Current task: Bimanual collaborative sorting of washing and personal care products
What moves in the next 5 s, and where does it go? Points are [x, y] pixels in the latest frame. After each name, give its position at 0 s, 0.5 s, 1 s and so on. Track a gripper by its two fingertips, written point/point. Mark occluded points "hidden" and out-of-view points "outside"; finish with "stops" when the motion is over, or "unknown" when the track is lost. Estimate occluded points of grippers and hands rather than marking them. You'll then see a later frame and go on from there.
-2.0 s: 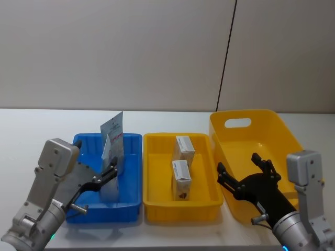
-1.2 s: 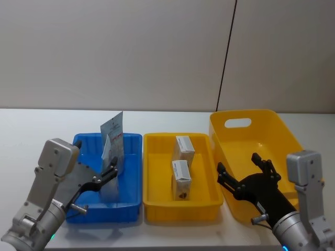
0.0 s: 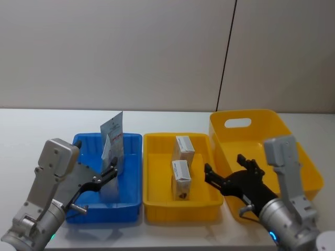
small white carton: [181, 180] [181, 180] [181, 180] [181, 180] [180, 180] [179, 178] [177, 178] [177, 173] [179, 161] [184, 146] [189, 132]
robot's right gripper: [206, 165]/[238, 155] [182, 172]/[212, 161] [170, 176]/[199, 164] [166, 180]/[194, 169] [161, 181]/[189, 170] [163, 178]/[184, 170] [168, 176]/[179, 172] [169, 173]/[179, 169] [172, 155]/[183, 151] [173, 143]/[184, 139] [172, 130]/[184, 126]

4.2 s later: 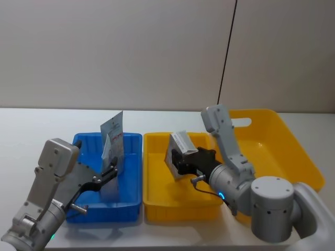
small white carton: [181, 155] [186, 141] [191, 127] [210, 115] [235, 114] [257, 116] [273, 119] [274, 128] [274, 138] [274, 156] [274, 175]
robot's right gripper: [173, 150]/[185, 146] [171, 138]/[183, 134] [178, 123]/[190, 120] [205, 108]/[218, 105] [230, 109]/[242, 107] [255, 107]/[268, 105] [267, 115]/[280, 113] [267, 128]/[279, 125] [267, 131]/[280, 128] [259, 134]/[287, 128] [258, 135]/[289, 128]

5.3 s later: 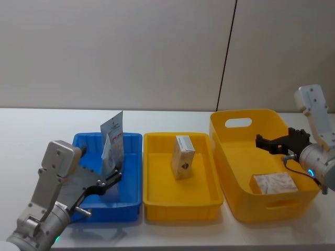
blue and white cleanser tube: [109, 171] [109, 171] [109, 171] [109, 171] [109, 171] [108, 171] [107, 171] [106, 168] [104, 154] [101, 133] [107, 105]
robot's left gripper: [86, 148]/[119, 164] [91, 156]/[123, 170] [95, 156]/[126, 170] [96, 150]/[125, 164] [98, 148]/[123, 161] [105, 151]/[116, 156] [107, 153]/[112, 155] [107, 152]/[112, 155] [107, 133]/[112, 136] [104, 112]/[110, 116] [110, 84]/[116, 89]

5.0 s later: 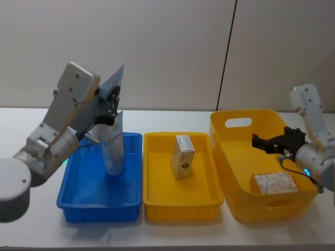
blue and white cleanser tube: [107, 105] [114, 89] [121, 79] [138, 77] [142, 85] [136, 86] [141, 93] [146, 97] [148, 100] [149, 103] [150, 106]
robot's left gripper: [110, 84]/[116, 89] [118, 67]/[124, 72] [125, 59]/[130, 64] [141, 56]/[146, 61] [144, 64]/[149, 67] [137, 66]/[142, 69] [142, 71]/[147, 75] [147, 76]/[152, 79] [150, 80]/[155, 83] [152, 84]/[156, 87] [151, 86]/[156, 89]
robot's right gripper: [255, 135]/[285, 127] [231, 132]/[259, 120] [207, 135]/[232, 119] [187, 142]/[209, 120] [173, 143]/[194, 117] [175, 140]/[198, 114] [170, 138]/[194, 113] [162, 139]/[186, 115] [151, 139]/[175, 117] [144, 137]/[169, 115] [137, 135]/[162, 114]

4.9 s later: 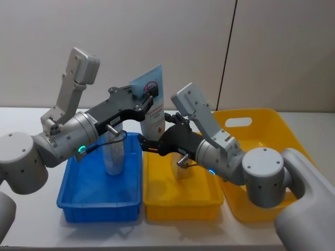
blue and white cleanser tube: [150, 106] [150, 106] [149, 106] [149, 106] [149, 107] [155, 104] [184, 96] [212, 88] [232, 87] [250, 87] [264, 88]
robot's left gripper: [151, 86]/[156, 89] [151, 86]/[156, 89] [151, 86]/[156, 89] [151, 86]/[156, 89] [149, 83]/[160, 90] [143, 79]/[166, 95] stops
robot's right gripper: [138, 136]/[163, 114] [135, 134]/[156, 117] [136, 132]/[152, 119] [136, 132]/[152, 119] [136, 132]/[151, 119] [138, 130]/[154, 117] [160, 116]/[177, 105] [194, 107]/[212, 99] [223, 111]/[241, 104] [235, 110]/[253, 102] [252, 112]/[271, 105]

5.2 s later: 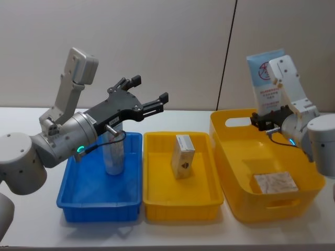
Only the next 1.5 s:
blue and white cleanser tube: [268, 88] [268, 112] [260, 131] [257, 129]
robot's right gripper: [255, 113]/[274, 106] [256, 114]/[280, 105] [254, 116]/[285, 104] [255, 116]/[285, 104]

